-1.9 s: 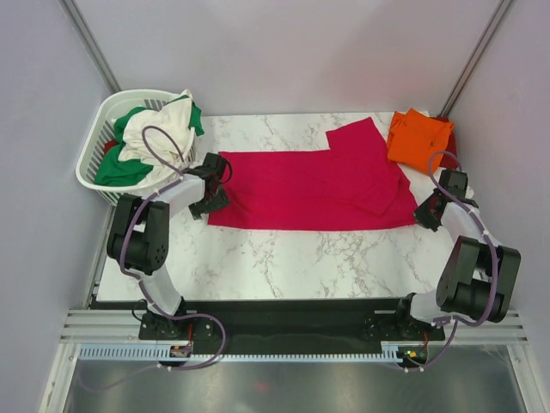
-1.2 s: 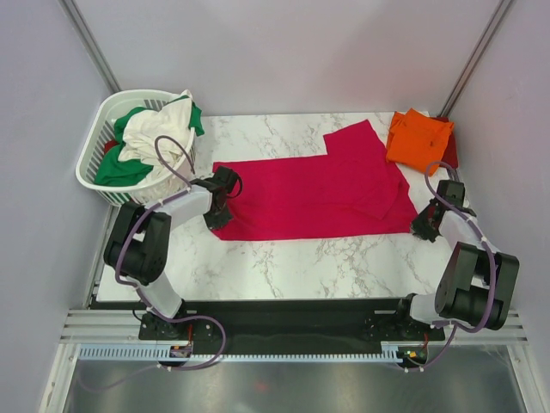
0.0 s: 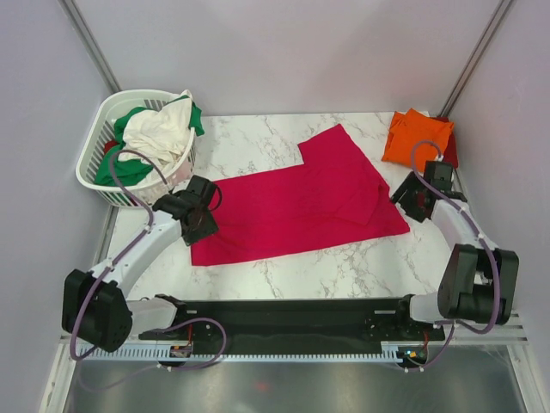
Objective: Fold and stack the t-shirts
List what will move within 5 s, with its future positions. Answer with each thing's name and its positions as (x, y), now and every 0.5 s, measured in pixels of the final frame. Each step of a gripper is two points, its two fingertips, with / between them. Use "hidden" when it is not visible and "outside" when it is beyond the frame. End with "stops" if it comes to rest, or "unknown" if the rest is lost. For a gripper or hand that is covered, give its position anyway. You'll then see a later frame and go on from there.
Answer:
crimson t-shirt: (304, 205) (307, 205) (323, 207) (327, 210) (322, 213) (315, 214) (314, 215) (314, 215) (319, 210) (328, 200) (327, 201)
robot's left gripper: (197, 239)/(210, 233) (208, 230)/(218, 226) (219, 223)/(227, 221) (220, 236)/(227, 234) (210, 243)/(220, 239) (200, 251)/(212, 246) (200, 238)/(215, 232) (199, 237)/(214, 231) (208, 196)/(223, 192) (220, 180)/(233, 178) (211, 173)/(223, 170)
robot's right gripper: (390, 200)/(405, 212) (371, 198)/(372, 200) (404, 212)/(406, 215) (369, 176)/(389, 188) (354, 140)/(375, 150) (348, 126)/(369, 134) (348, 134)/(369, 140) (357, 140)/(357, 140) (376, 124)/(376, 124) (392, 113)/(392, 113) (387, 117)/(387, 117)

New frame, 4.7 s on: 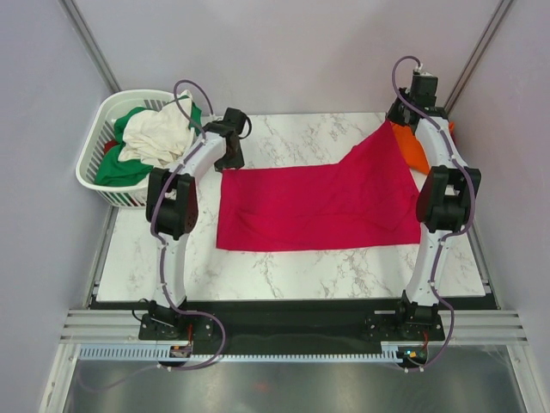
crimson t-shirt: (327, 200) (327, 201) (327, 201) (324, 204) (323, 209) (324, 221) stops
robot's left gripper: (223, 171)/(234, 169) (216, 171)/(228, 168) (225, 172)/(230, 170) (227, 173)/(227, 173) (224, 183)/(224, 183) (216, 198)/(216, 198) (220, 202)/(220, 202) (214, 223)/(218, 223) (200, 221)/(216, 220) (207, 220)/(220, 220) (207, 223)/(221, 223)
robot's right gripper: (388, 116)/(388, 116) (386, 121)/(386, 121) (385, 124)/(385, 124) (381, 131)/(381, 131) (392, 156)/(392, 156) (418, 185)/(418, 185) (443, 196)/(443, 196) (434, 210)/(434, 210) (430, 213)/(430, 213) (423, 211)/(423, 211) (414, 208)/(430, 228)

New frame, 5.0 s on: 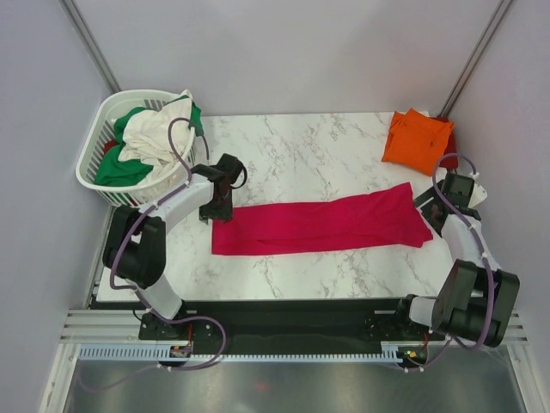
crimson t-shirt: (323, 225) (323, 225) (298, 217) (293, 217) (291, 217) (291, 217) (291, 217) (291, 216) (295, 219) (298, 222) (299, 223)
robot's left gripper: (209, 222)/(222, 222) (217, 229)/(229, 229) (224, 250)/(235, 250) (262, 284)/(274, 285) (298, 265)/(315, 266) (235, 233)/(252, 230) (229, 242)/(246, 240) (226, 247)/(243, 245) (231, 275)/(247, 274) (251, 301)/(265, 301) (262, 302)/(274, 303)
robot's right gripper: (418, 205)/(434, 225) (393, 229)/(404, 239) (361, 181)/(370, 188) (305, 139)/(323, 149) (328, 121)/(352, 129) (307, 258)/(326, 261) (294, 308)/(308, 308) (298, 304)/(298, 304) (304, 302)/(304, 302) (317, 307)/(341, 307) (315, 306)/(334, 308)

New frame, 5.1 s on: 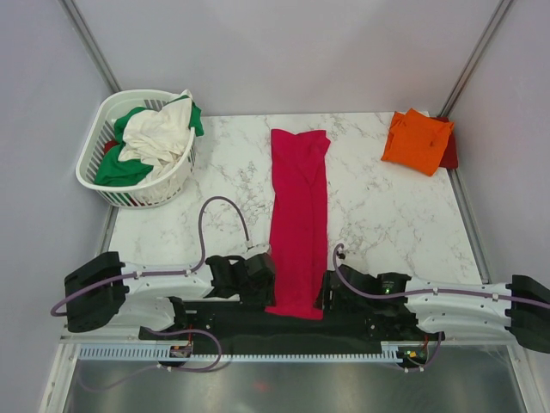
crimson t-shirt: (299, 223) (299, 223) (303, 217) (303, 197) (303, 193) stops
robot's left gripper: (262, 302)/(275, 303) (272, 302)/(272, 302) (288, 292)/(288, 292) (283, 251)/(283, 251) (287, 221)/(287, 221) (280, 206)/(280, 206) (271, 192)/(285, 189) (264, 170)/(273, 168) (269, 210)/(275, 210) (262, 237)/(281, 239) (269, 237)/(285, 238)
robot's right gripper: (314, 306)/(331, 308) (316, 309)/(316, 309) (328, 298)/(328, 298) (337, 244)/(337, 244) (335, 219)/(335, 219) (328, 203)/(328, 203) (323, 181)/(348, 185) (325, 187)/(326, 187) (307, 201)/(307, 201) (319, 226)/(342, 225) (327, 242)/(339, 242)

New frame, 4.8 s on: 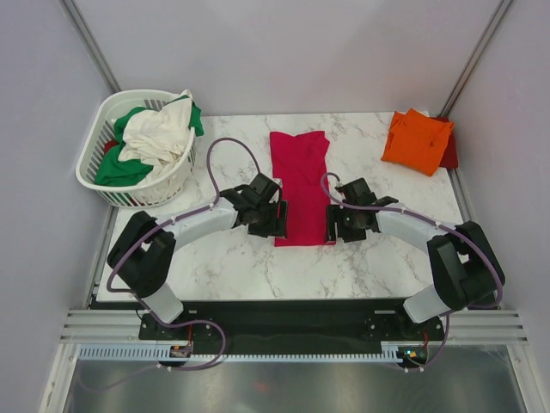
crimson t-shirt: (302, 188) (302, 188) (302, 188) (303, 190) (303, 207) (302, 199) (301, 192) (300, 189) stops
robot's left gripper: (269, 235)/(286, 237) (269, 243)/(283, 243) (273, 243)/(284, 243) (281, 244)/(281, 244) (280, 250)/(280, 250) (281, 211)/(281, 211) (278, 184)/(278, 184) (276, 165)/(277, 165) (246, 150)/(262, 141) (282, 155)/(296, 152) (272, 171)/(285, 168)
robot's right gripper: (325, 241)/(343, 240) (328, 242)/(331, 242) (328, 243)/(328, 243) (329, 246)/(329, 246) (331, 255)/(331, 255) (329, 207)/(329, 207) (330, 177)/(330, 177) (322, 158)/(328, 159) (327, 138)/(351, 145) (321, 185)/(321, 185) (324, 218)/(326, 219)

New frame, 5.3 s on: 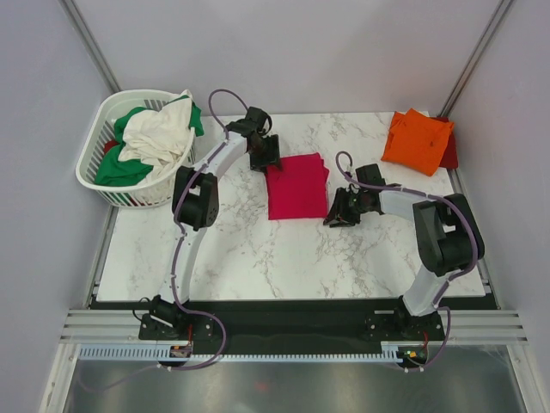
crimson t-shirt: (297, 187) (289, 182) (288, 182) (286, 182) (281, 179) (301, 165) (352, 141) (405, 133) (420, 140) stops
robot's left gripper: (267, 172)/(281, 169) (259, 168)/(278, 163) (247, 129)/(270, 124) (222, 202)/(245, 198) (204, 232)/(228, 229) stops
robot's right gripper: (324, 223)/(330, 225) (322, 198)/(343, 204) (313, 175)/(328, 184) (303, 173)/(311, 178) (295, 175)/(295, 175) (320, 151)/(320, 151) (362, 118)/(362, 118) (436, 121)/(436, 121) (445, 133)/(446, 134) (441, 142)/(448, 148) (453, 140)/(476, 156)

